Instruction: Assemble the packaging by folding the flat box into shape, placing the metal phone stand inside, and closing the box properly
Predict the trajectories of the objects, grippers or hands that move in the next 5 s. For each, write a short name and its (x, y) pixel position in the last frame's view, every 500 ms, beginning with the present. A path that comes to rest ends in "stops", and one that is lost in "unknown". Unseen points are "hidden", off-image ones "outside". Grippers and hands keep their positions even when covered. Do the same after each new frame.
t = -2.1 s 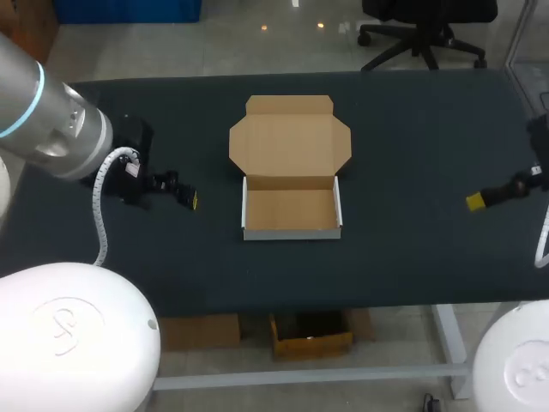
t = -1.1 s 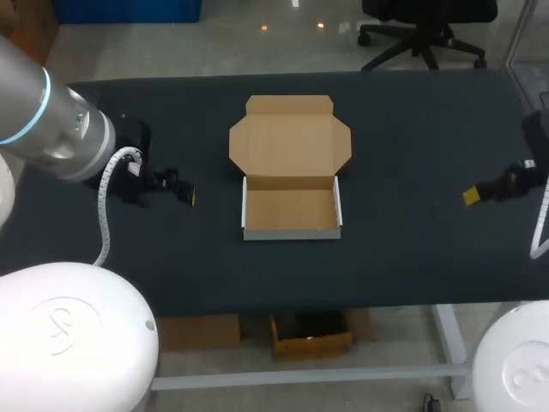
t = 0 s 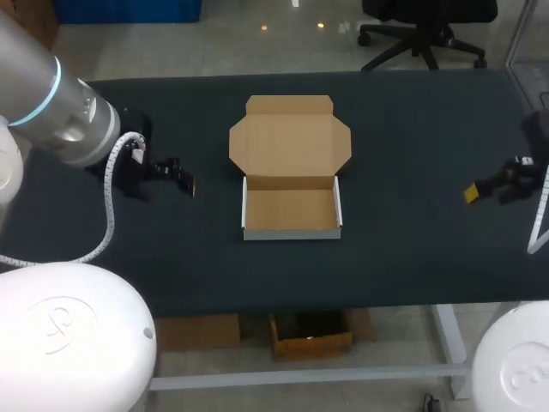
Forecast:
robot's left gripper: (165, 190) (163, 190) (160, 189) (148, 185) (133, 180) (122, 176) (123, 175) (116, 176) (106, 173) (101, 164) (95, 159)

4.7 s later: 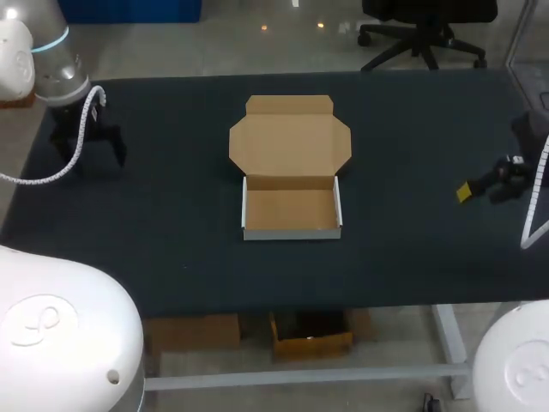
robot's left gripper: (98, 162) (94, 156) (88, 148) (84, 143) (79, 137) (77, 134) (75, 131) (78, 126) (81, 122) stops

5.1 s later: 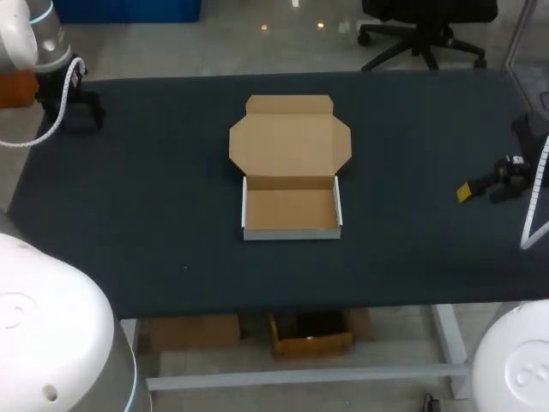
robot's left gripper: (78, 120) (78, 120) (78, 120) (78, 120) (79, 116) (78, 114) (79, 112) (82, 108) stops

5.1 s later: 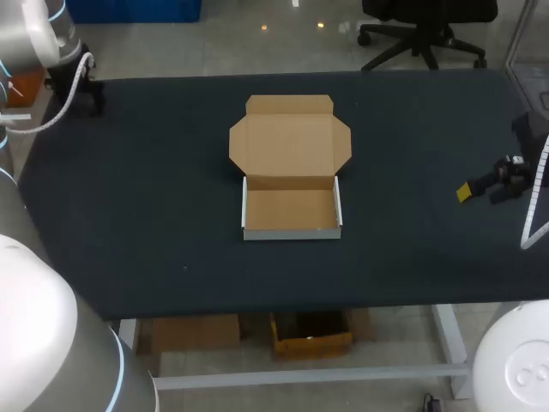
dark metal phone stand: (81, 106) (81, 106) (81, 106) (81, 105) (81, 103) (81, 101) (82, 101) (88, 105) (96, 110) (106, 115) (112, 119)
robot's left gripper: (84, 105) (84, 105) (84, 105) (80, 106) (73, 101) (75, 100) (84, 101) (90, 106) (97, 108) (106, 111) (112, 113)
robot's right gripper: (482, 195) (482, 195) (482, 195) (482, 195) (482, 195) (481, 189) (487, 190) (492, 188) (491, 186) (486, 187) (480, 190)

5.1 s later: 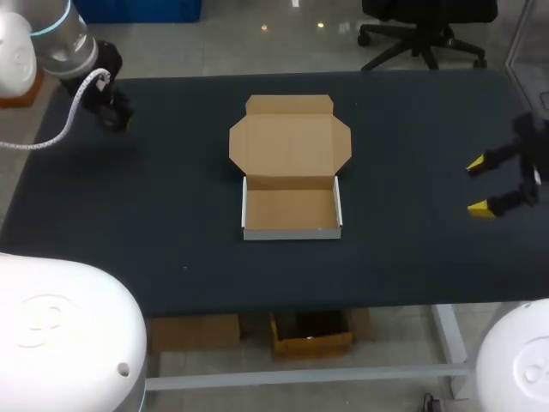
dark metal phone stand: (112, 119) (117, 121) (119, 121) (129, 123) (149, 132) (177, 145) (204, 159) (232, 174) (254, 184) (271, 191) (279, 196)
robot's left gripper: (112, 113) (115, 115) (120, 115) (128, 114) (147, 124) (176, 135) (203, 151) (229, 164) (249, 174) (271, 182) (284, 189)
robot's right gripper: (476, 187) (468, 189) stops

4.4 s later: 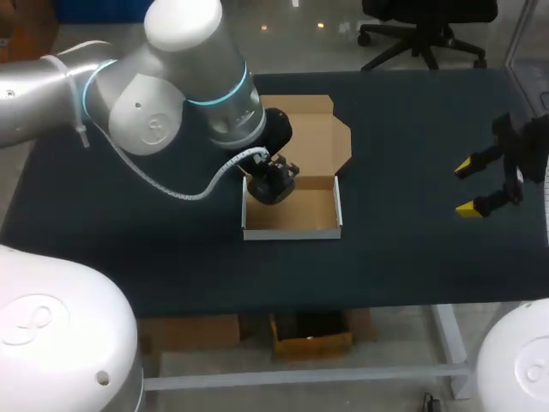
dark metal phone stand: (269, 190) (277, 195) (285, 200) (290, 204) (291, 207) stops
robot's left gripper: (266, 180) (283, 188) (286, 194) (289, 198) (290, 198) (290, 199) (288, 197) (285, 197) (288, 196) stops

